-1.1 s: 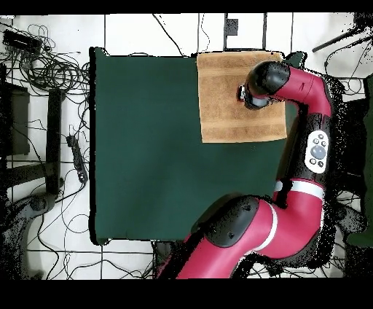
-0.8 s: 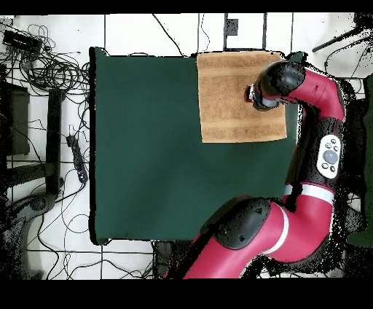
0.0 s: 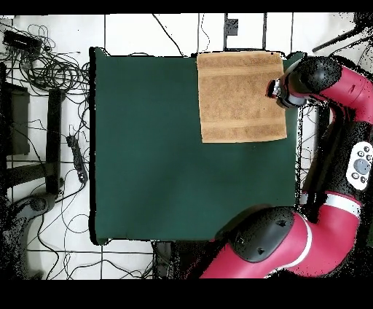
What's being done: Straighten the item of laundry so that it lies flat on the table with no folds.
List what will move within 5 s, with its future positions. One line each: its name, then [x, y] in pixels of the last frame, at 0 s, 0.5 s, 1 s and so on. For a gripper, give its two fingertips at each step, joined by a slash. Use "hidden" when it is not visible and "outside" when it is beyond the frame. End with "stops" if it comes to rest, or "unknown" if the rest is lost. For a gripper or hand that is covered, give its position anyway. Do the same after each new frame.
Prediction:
gripper: [271, 96]/[282, 99] [271, 96]/[282, 99] [265, 100]/[276, 103] [256, 108]/[266, 111] [251, 110]/[261, 112] [250, 110]/[261, 112] [250, 112]/[260, 114] [247, 121]/[258, 123] [247, 125]/[257, 127] [246, 127]/[256, 128] [245, 129]/[255, 130]

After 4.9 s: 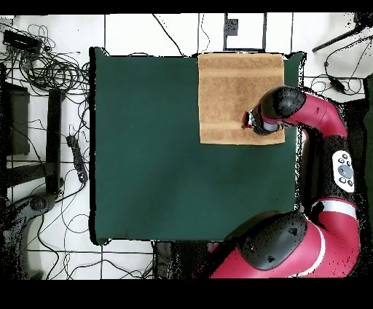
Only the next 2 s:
orange towel: [242, 99] [241, 103] [241, 112] [241, 118] [240, 119]
gripper: [246, 128]/[256, 129] [242, 135]/[253, 136] [239, 145]/[249, 146] [235, 152]/[245, 154] [228, 167]/[238, 168]

